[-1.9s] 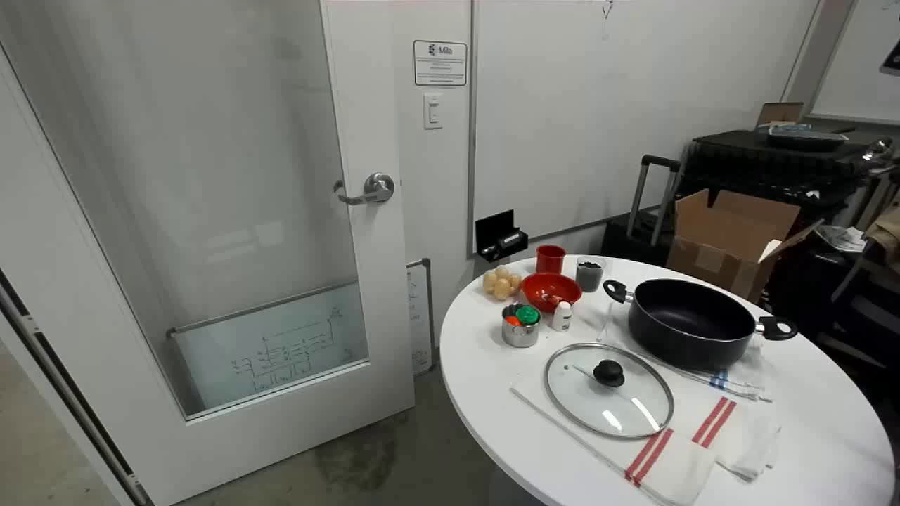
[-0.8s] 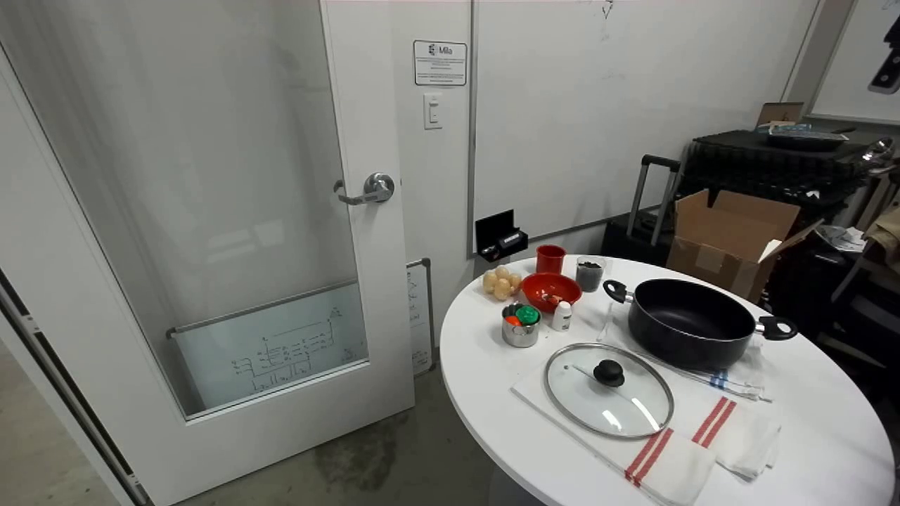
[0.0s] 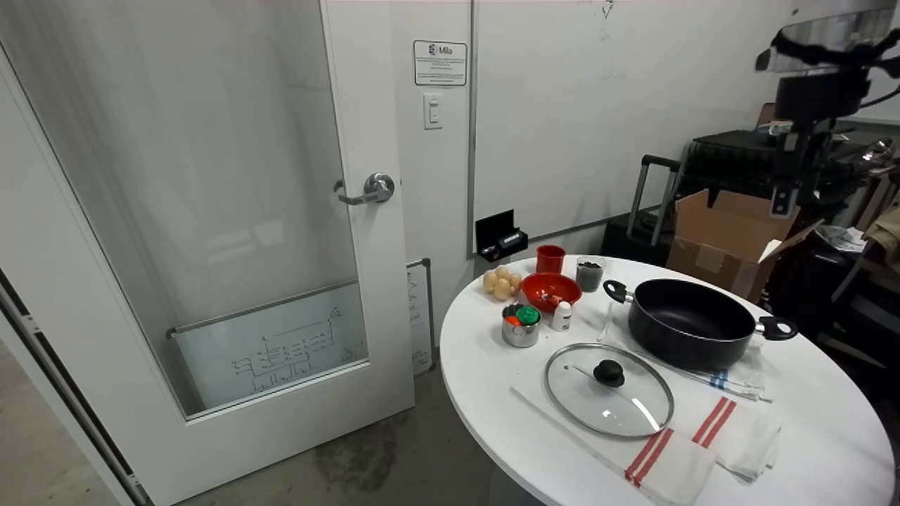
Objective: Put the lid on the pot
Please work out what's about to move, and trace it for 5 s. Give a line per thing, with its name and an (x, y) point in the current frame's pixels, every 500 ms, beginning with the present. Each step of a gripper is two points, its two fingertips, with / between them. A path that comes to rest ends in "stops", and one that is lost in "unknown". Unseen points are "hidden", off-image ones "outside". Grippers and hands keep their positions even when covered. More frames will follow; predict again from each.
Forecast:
gripper: (798, 198)/(778, 215) (741, 263)/(730, 283) (692, 296)/(682, 317) (655, 319)/(644, 343) (640, 346)/(629, 371) (627, 359)/(616, 385) (617, 359)/(605, 383) (616, 354)/(603, 378) (618, 357)/(605, 381) (614, 365)/(607, 378) (613, 365)/(607, 378)

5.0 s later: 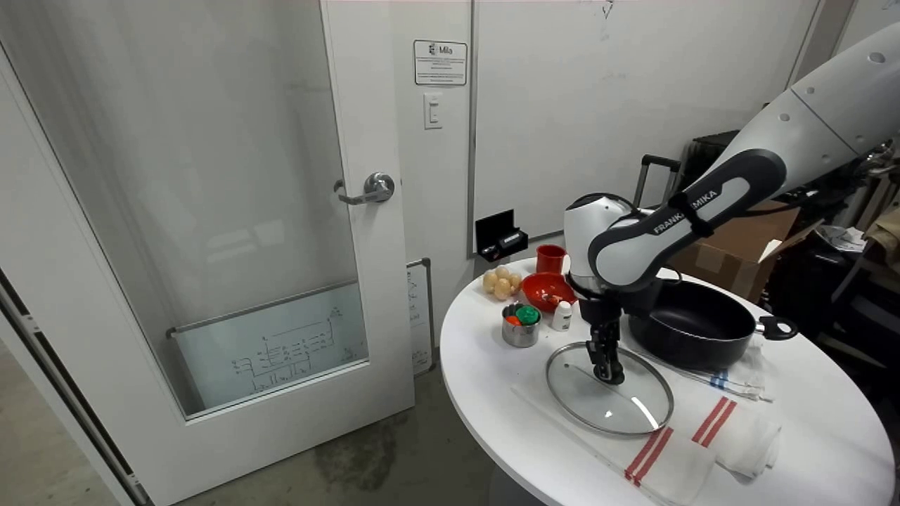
glass lid with black knob: (609, 385) (610, 375) (613, 354) (638, 333) (662, 311) (685, 291) (695, 286) (701, 291) (705, 299) (702, 302) (698, 303)
gripper: (613, 365)/(607, 378) (613, 353)/(607, 366) (616, 330)/(611, 343) (638, 298)/(632, 309) (671, 279)/(662, 288) (692, 272)/(682, 280) (703, 268)/(691, 275) (708, 274)/(695, 279) (714, 284)/(700, 289) (711, 286)/(697, 292) (706, 287)/(692, 293)

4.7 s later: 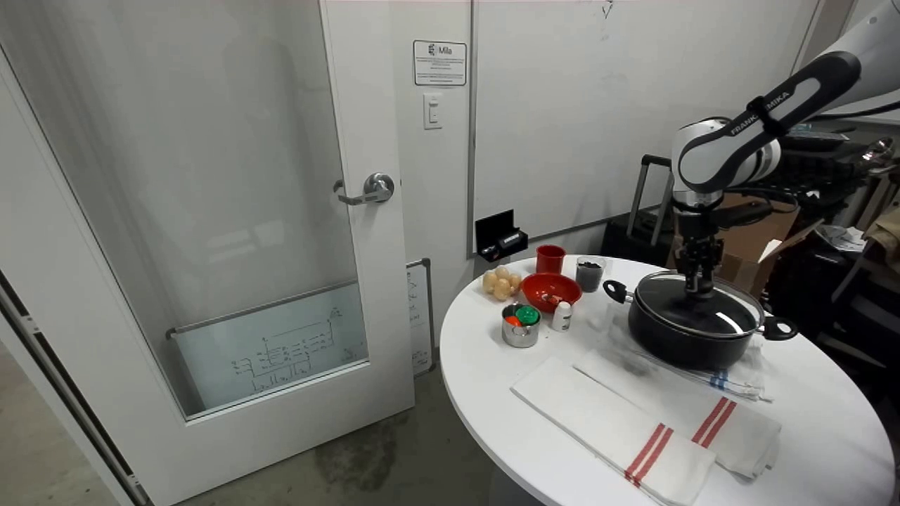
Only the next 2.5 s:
gripper: (709, 286)/(695, 292) (705, 288)/(691, 294) (704, 288)/(689, 294) (704, 290)/(689, 295) (705, 290)/(688, 295) (702, 276)/(675, 282)

